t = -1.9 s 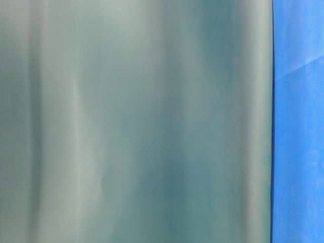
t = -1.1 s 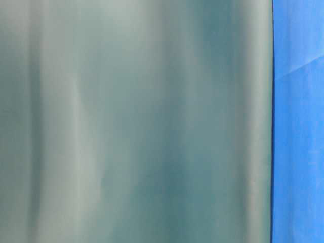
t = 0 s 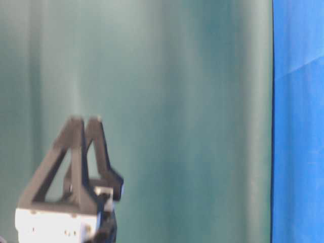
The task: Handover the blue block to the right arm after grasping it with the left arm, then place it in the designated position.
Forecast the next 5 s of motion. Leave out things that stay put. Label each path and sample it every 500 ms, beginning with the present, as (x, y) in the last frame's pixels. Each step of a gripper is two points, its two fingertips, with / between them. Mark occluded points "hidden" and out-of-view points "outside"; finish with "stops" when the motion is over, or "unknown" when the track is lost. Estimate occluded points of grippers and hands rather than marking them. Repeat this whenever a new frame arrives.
left gripper: (76, 118)/(96, 118) (89, 83)/(106, 90) (129, 61)/(140, 73) (173, 70)/(176, 83) (185, 76)/(184, 90) (185, 76)/(184, 90) (184, 76)/(185, 91) (184, 76)/(185, 91) (253, 78)/(252, 87) (306, 72)/(306, 83) (323, 67)/(323, 83)

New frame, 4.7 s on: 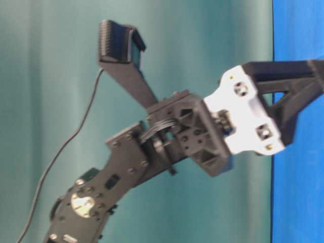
blue block: hidden hidden hidden hidden hidden (321, 96) (276, 97) (217, 98) (161, 101) (163, 103) (163, 105)
left gripper: (323, 67)/(323, 82) (323, 69)/(323, 85) (323, 74)/(323, 89) (323, 77)/(323, 91) (323, 80)/(323, 92) (323, 85)/(323, 95) (282, 88)/(279, 98) (226, 91)/(220, 101) (167, 93)/(165, 105) (169, 95)/(167, 107) (169, 96)/(168, 109)

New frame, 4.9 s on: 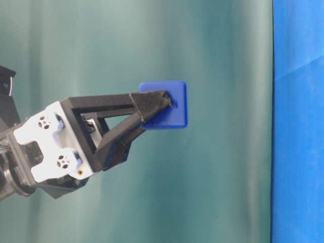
blue block: (163, 105) (164, 104) (146, 121) (124, 141) (102, 161) stops
left gripper: (169, 97)/(168, 109) (171, 96)/(169, 108) (148, 113)/(151, 122) (122, 134)/(129, 138) (96, 155)/(108, 154) stops
right gripper: outside outside outside outside (124, 3)/(130, 2) outside outside outside outside outside (70, 0)/(127, 0)

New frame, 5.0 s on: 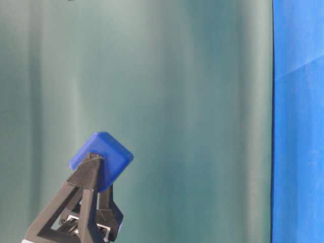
blue block: (101, 161) (101, 161) (101, 161) (99, 161) (98, 161) (97, 161) (97, 161) (88, 112) (77, 56) (77, 48) (83, 46)
left gripper: (95, 155)/(107, 154) (95, 155)/(107, 154) (96, 155)/(108, 154) (95, 154)/(107, 154) (94, 154)/(107, 154) (94, 154)/(107, 154) (88, 155)/(107, 154) (81, 161)/(101, 156) (76, 167)/(96, 158) stops
right gripper: (70, 0)/(127, 0) (68, 55)/(126, 40) (72, 152)/(132, 135) (72, 163)/(131, 151) (72, 174)/(131, 166) (72, 176)/(131, 170) (72, 176)/(130, 170) (67, 132)/(120, 121) (63, 82)/(109, 67) (61, 72)/(106, 58) (66, 57)/(97, 55)

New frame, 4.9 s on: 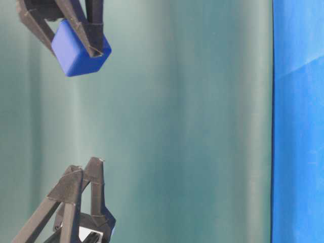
blue block: (81, 47) (94, 42) (97, 40) (103, 38) (104, 37) (126, 25) (149, 15) (163, 12) hidden hidden hidden
right gripper: (62, 59)/(97, 56) (83, 49)/(100, 53) (87, 47)/(104, 51) (91, 46)/(110, 49) (93, 45)/(112, 49) (111, 32)/(138, 33) (131, 23)/(164, 20) (145, 21)/(179, 15) (184, 41)/(213, 33) (242, 74)/(258, 66) (299, 108)/(304, 100)

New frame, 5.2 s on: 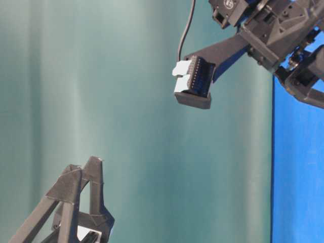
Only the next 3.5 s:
right gripper: (323, 123)/(323, 114) (323, 122)/(323, 113) (323, 118)/(323, 109) (273, 99)/(274, 92) (190, 71)/(192, 67) (125, 50)/(129, 48) (120, 53)/(124, 51) (112, 56)/(117, 54)

